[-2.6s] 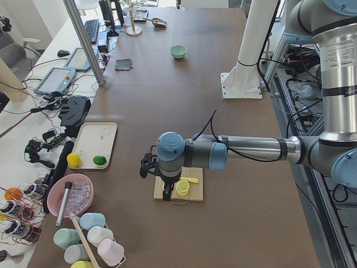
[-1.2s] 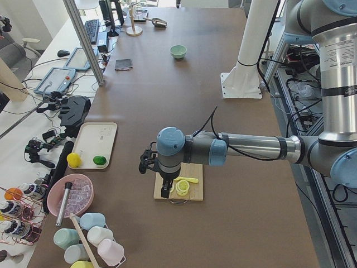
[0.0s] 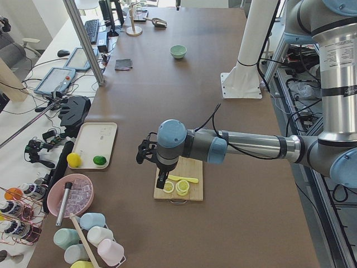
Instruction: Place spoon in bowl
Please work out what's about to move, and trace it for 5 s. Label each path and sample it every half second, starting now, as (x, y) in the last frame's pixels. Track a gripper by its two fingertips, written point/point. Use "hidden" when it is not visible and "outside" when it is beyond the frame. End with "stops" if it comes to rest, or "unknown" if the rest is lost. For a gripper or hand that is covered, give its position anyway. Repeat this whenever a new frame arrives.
green bowl: (178, 52) (178, 52) (178, 52) (178, 52) (178, 52) (178, 52) (178, 59) (178, 65) (179, 71) (181, 74) (181, 75)
robot's left gripper: (161, 184)/(167, 165) (159, 177)/(166, 158) (157, 160)/(164, 143) (161, 153)/(165, 136) (163, 153)/(166, 135) (165, 152)/(167, 135) (170, 154)/(170, 138) (175, 155)/(175, 142) (174, 154)/(175, 144) (174, 154)/(175, 145) (175, 154)/(175, 147)
robot's right gripper: (178, 11)/(177, 8) (179, 20)/(177, 17) (179, 32)/(178, 29) (180, 44)/(179, 40) (179, 49)/(179, 45) (179, 50)/(179, 49) (177, 51)/(177, 51) (178, 61)/(178, 61) (182, 68)/(182, 68) (182, 71)/(182, 71) (183, 72)/(183, 72)

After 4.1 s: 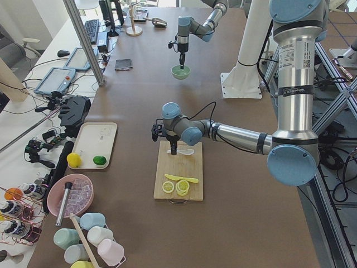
white spoon: (181, 152) (181, 152) (181, 152) (181, 152) (178, 139) (175, 125) (174, 108) (175, 87) (176, 78) stops
robot's left gripper: (174, 154)/(175, 144) (174, 154)/(175, 145) (175, 154)/(175, 148) (175, 154)/(175, 148) (175, 154)/(176, 150) (173, 141)/(173, 138) (166, 102)/(166, 100) (171, 84)/(171, 82) (172, 78)/(171, 76) (172, 77)/(171, 68) (163, 89)/(165, 79)
robot's right gripper: (182, 69)/(182, 69) (182, 72)/(182, 71) (183, 73)/(183, 72) (183, 73)/(183, 73) (182, 73)/(183, 70) (174, 61)/(176, 58) (170, 43)/(171, 39) (173, 33)/(173, 29) (174, 31)/(174, 26) (173, 29)/(173, 24) (171, 22)/(171, 18)

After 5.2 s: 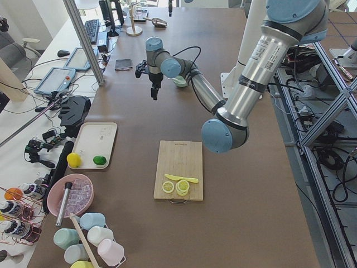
robot's left gripper: (155, 101)/(159, 90) (144, 141)/(153, 128) (154, 174)/(164, 158) (159, 182)/(168, 165) (162, 190)/(170, 171) (165, 193)/(173, 174) (170, 195)/(177, 176) (176, 195)/(183, 176) (176, 191)/(183, 172) stops
robot's right gripper: (171, 17)/(170, 13) (172, 10)/(171, 5) (172, 8)/(171, 4) (172, 8)/(171, 4) (173, 8)/(172, 4) stops

